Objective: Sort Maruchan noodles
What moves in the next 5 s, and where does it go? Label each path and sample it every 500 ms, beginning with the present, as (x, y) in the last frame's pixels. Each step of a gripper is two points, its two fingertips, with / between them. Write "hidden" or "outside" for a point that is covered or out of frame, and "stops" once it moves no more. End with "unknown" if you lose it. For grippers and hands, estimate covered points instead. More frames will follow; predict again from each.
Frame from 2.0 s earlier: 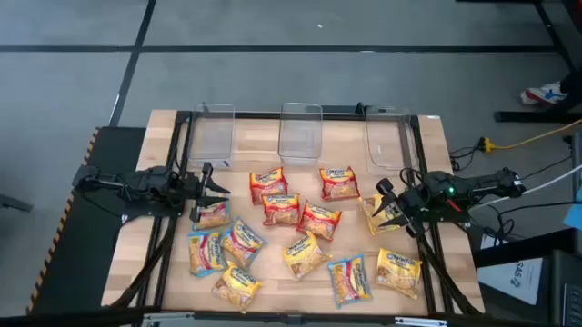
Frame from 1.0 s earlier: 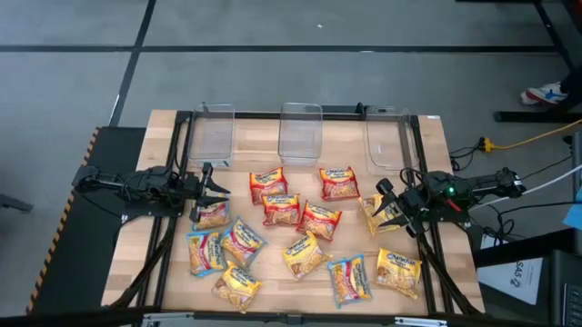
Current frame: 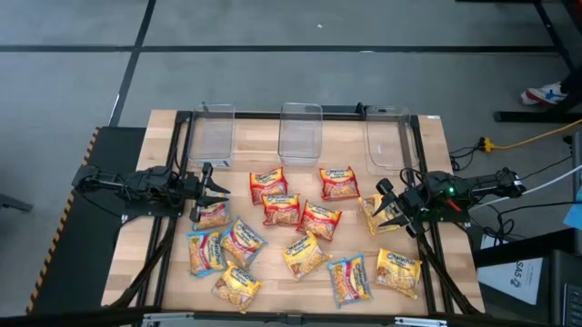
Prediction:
blue noodle packet: (210, 210) (210, 210) (210, 210) (210, 210) (210, 210) (210, 210) (210, 210) (210, 210) (210, 210) (213, 208) (219, 188)
robot's left gripper: (230, 194)/(229, 200) (230, 194)/(229, 200) (231, 194)/(229, 200) (230, 186)/(230, 192) (223, 173)/(222, 178) (214, 149)/(214, 153) (224, 179)/(225, 183) (214, 193)/(216, 197) (208, 198)/(210, 203) (209, 204)/(210, 206) (222, 185)/(222, 185)
robot's right gripper: (379, 226)/(373, 216) (369, 210)/(365, 200) (365, 196)/(363, 187) (364, 192)/(363, 184) (364, 190)/(363, 183) stops

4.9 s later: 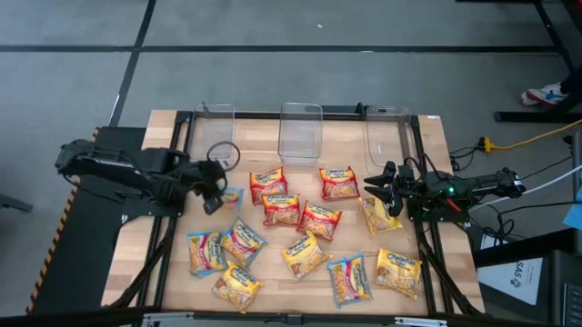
blue noodle packet: (221, 195) (212, 157) (203, 123) (205, 117) (212, 116) (215, 118) (216, 122) stops
robot's left gripper: (223, 194)/(223, 194) (204, 140)/(204, 140) (199, 115)/(199, 115) (208, 110)/(208, 110) (214, 109)/(214, 109) (214, 107)/(215, 108) (218, 108)/(220, 110) (218, 181)/(219, 182) (230, 216)/(231, 217) (239, 224)/(241, 225) (241, 228)/(242, 230)
robot's right gripper: (364, 187)/(364, 180) (364, 187)/(364, 180) (364, 187)/(364, 180) (364, 187)/(364, 180) (364, 187)/(364, 180) (364, 187)/(364, 180) (364, 187)/(364, 180) (364, 187)/(364, 180) (364, 191)/(363, 184) (366, 201)/(363, 193) (367, 205)/(364, 197)

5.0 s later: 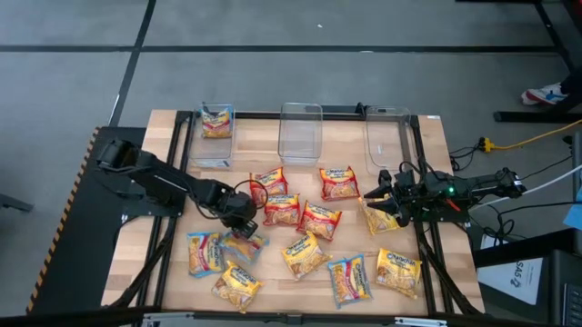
blue noodle packet: (244, 244) (245, 248) (245, 248) (244, 249) (244, 250) (244, 252) (244, 213) (235, 170) (218, 138) (207, 133) (212, 130)
robot's left gripper: (241, 228)/(242, 230) (245, 226)/(248, 228) (233, 226)/(239, 229) (236, 227)/(242, 230) (238, 232)/(243, 235) (241, 234)/(241, 234) (251, 212)/(251, 212) (225, 157)/(225, 157) (213, 127)/(213, 127) (201, 118)/(201, 118) (215, 116)/(215, 116)

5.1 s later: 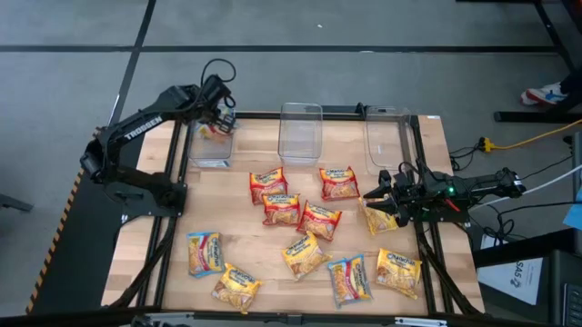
blue noodle packet: (206, 253) (206, 253) (206, 253) (206, 253) (206, 253) (206, 253) (206, 253) (206, 253) (206, 253) (208, 246) (212, 239)
robot's left gripper: (213, 115)/(213, 115) (208, 108)/(208, 108) (213, 113)/(214, 113) (208, 111)/(212, 114) (209, 115)/(214, 117) (208, 184)/(212, 186) (195, 214)/(199, 217) (198, 240)/(202, 244) (190, 260)/(193, 265) (207, 265)/(210, 269) (233, 232)/(236, 236)

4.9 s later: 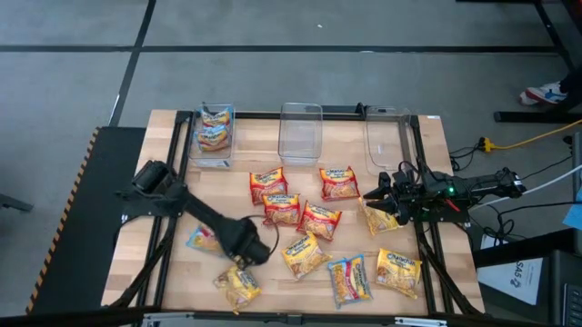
blue noodle packet: (210, 240) (217, 237) (222, 235) (223, 235) (232, 230) (240, 227) (242, 226) (242, 226) (241, 225) (242, 211) (243, 185)
robot's left gripper: (227, 241)/(230, 245) (246, 220)/(250, 224) (207, 227)/(211, 231) (202, 223)/(207, 226) (220, 221)/(224, 224) (235, 220)/(240, 223) (217, 222)/(222, 225) (224, 223)/(229, 226) (227, 222)/(229, 223) (227, 210)/(227, 210) (235, 184)/(235, 184)

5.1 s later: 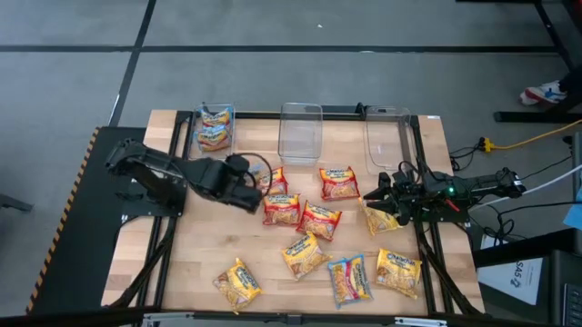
blue noodle packet: (244, 180) (229, 142) (218, 142) (211, 143) (212, 144) (213, 144) (214, 141) (212, 147) stops
robot's left gripper: (236, 177)/(236, 177) (226, 143)/(226, 143) (206, 124)/(206, 124) (196, 137)/(196, 137) (202, 133)/(202, 133) (206, 129)/(206, 129) (206, 129)/(207, 129) (195, 127)/(198, 129) (241, 160)/(244, 161) (262, 209)/(264, 211) (269, 204)/(272, 207)
robot's right gripper: (367, 205)/(363, 198) (367, 205)/(364, 198) (367, 205)/(363, 198) (367, 205)/(363, 198) (367, 205)/(363, 198) (367, 205)/(363, 198) (367, 205)/(363, 198) (367, 205)/(363, 198) (367, 205)/(363, 198) (377, 201)/(371, 196) (405, 151)/(405, 140)

